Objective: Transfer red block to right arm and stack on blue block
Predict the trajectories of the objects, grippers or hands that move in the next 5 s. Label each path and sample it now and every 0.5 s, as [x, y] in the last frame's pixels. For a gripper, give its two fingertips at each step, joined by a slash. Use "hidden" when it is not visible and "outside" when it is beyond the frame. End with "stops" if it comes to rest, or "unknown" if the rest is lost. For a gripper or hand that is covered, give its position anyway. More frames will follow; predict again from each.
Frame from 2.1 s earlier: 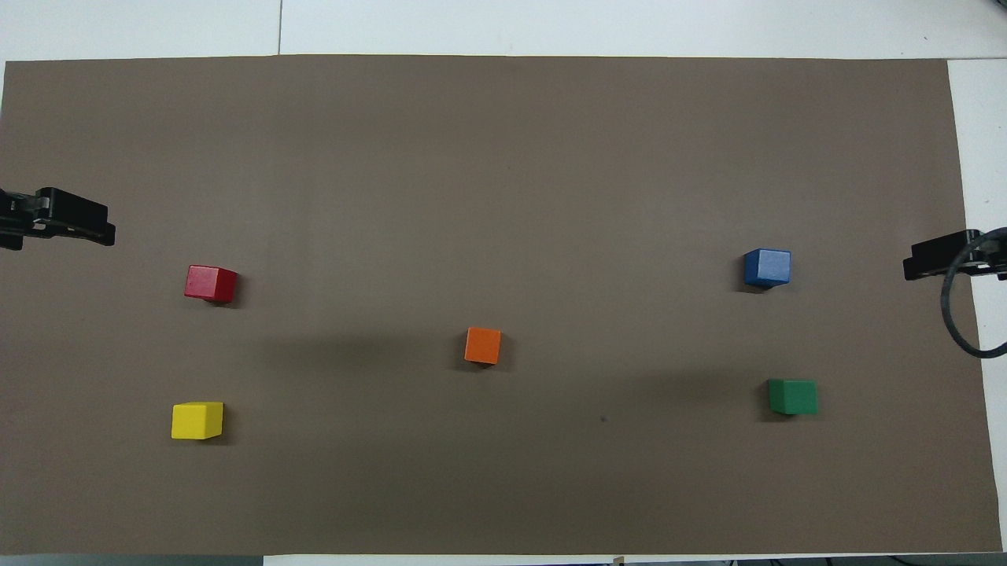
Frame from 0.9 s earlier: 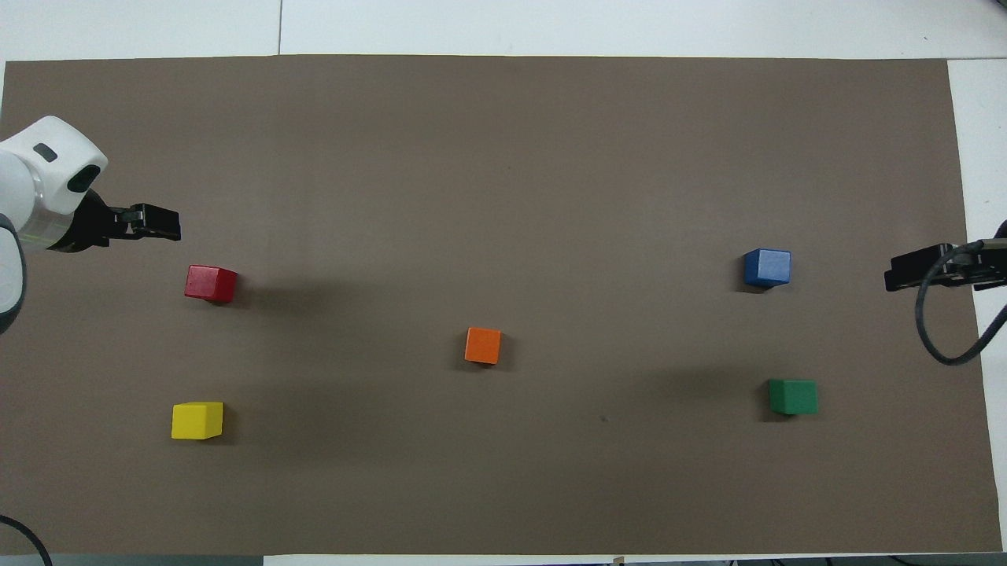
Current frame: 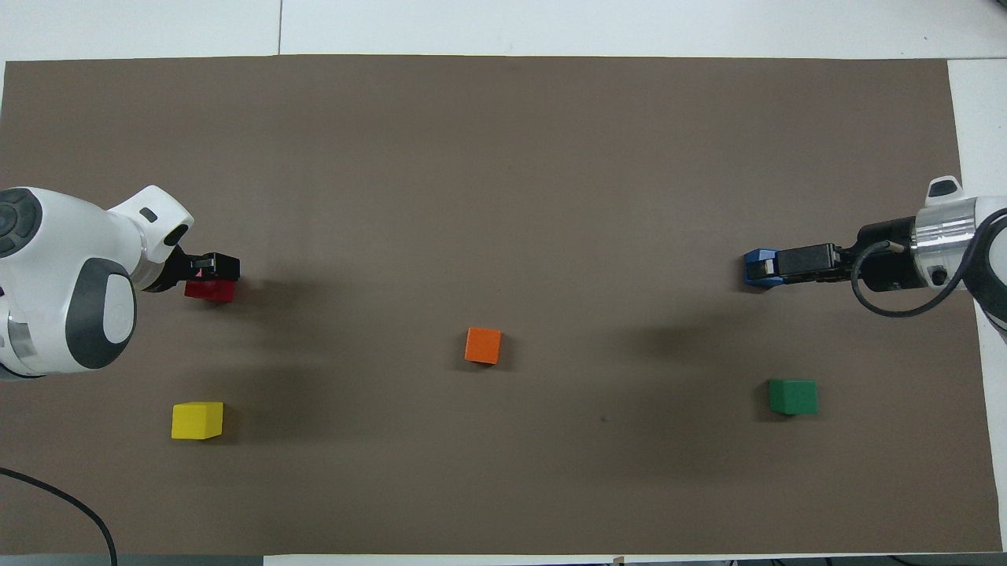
red block: [211, 285] [210, 283] [200, 264] [333, 263] [440, 277] [501, 294] [517, 292] [515, 292] [516, 290] [513, 282] [517, 270]
robot's left gripper: [230, 272]/[173, 277] [233, 279]/[196, 282] [220, 246]/[188, 267] [330, 237]/[313, 280] [483, 263]/[480, 308] [502, 256]/[508, 304] [516, 266]/[523, 312] [518, 268]/[526, 312] [520, 265]/[528, 310] [488, 230]/[505, 309] [360, 189]/[378, 268]
robot's right gripper: [783, 276]/[750, 272] [711, 255]/[701, 251] [630, 252]/[640, 249] [575, 274]/[607, 268] [529, 287]/[576, 278] [512, 297]/[567, 283] [506, 291]/[563, 277] [495, 290]/[544, 278] [496, 282]/[528, 274] [491, 271]/[522, 264] [499, 258]/[516, 252]

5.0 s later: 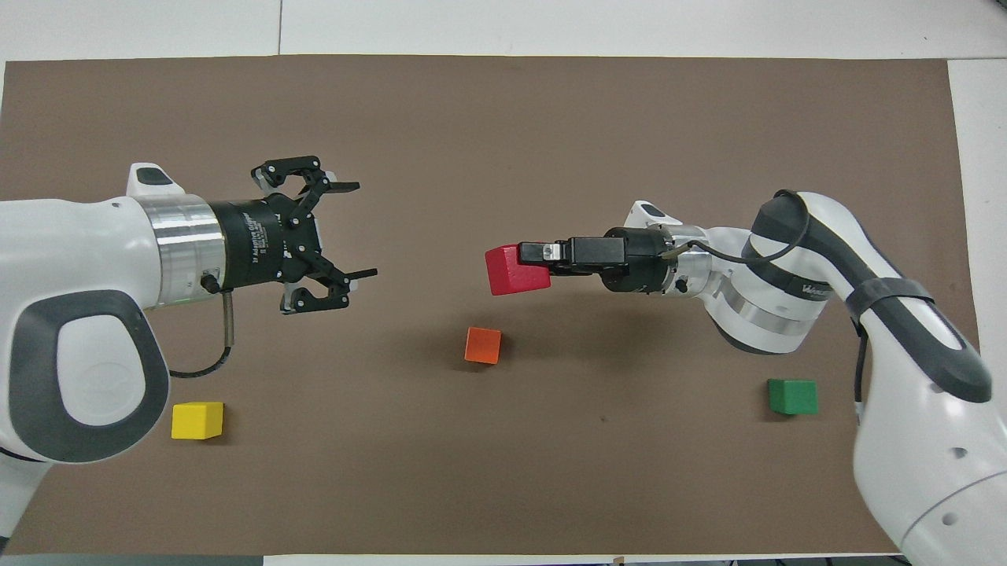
red block: [518, 269] [624, 284] [722, 295] [796, 284] [803, 265] [790, 256] [779, 255] stops
robot's left gripper: [352, 186]/[369, 265] [236, 207]/[216, 275] [186, 255]/[118, 282] [163, 260]/[84, 263] [178, 237]/[105, 246] [148, 235]/[70, 246] [139, 257]/[59, 264] [154, 256]/[72, 258] stops
robot's right gripper: [504, 259]/[520, 252] [614, 272]/[614, 273] [727, 282]/[708, 289] [820, 264]/[786, 270] [814, 245]/[777, 246] [801, 237]/[765, 238] [793, 242]/[758, 244] [804, 244]/[751, 243] [829, 240]/[766, 241] [881, 221]/[808, 229] [955, 251]/[870, 260]

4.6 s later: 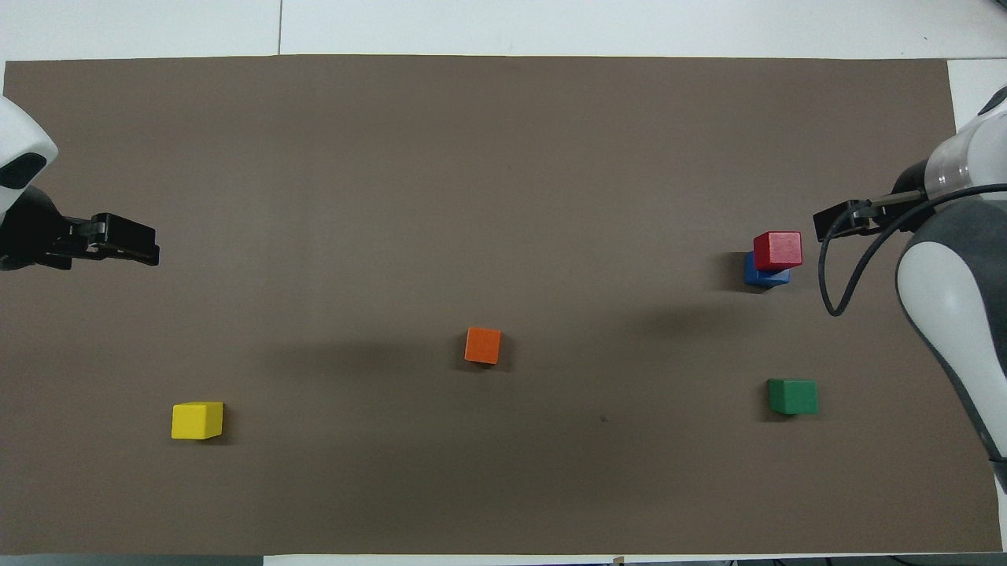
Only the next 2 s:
robot's right gripper: [898, 222]/[822, 231] [979, 256]/[891, 264] outside/[920, 273] [1002, 263]/[916, 272] [1004, 253]/[917, 261]

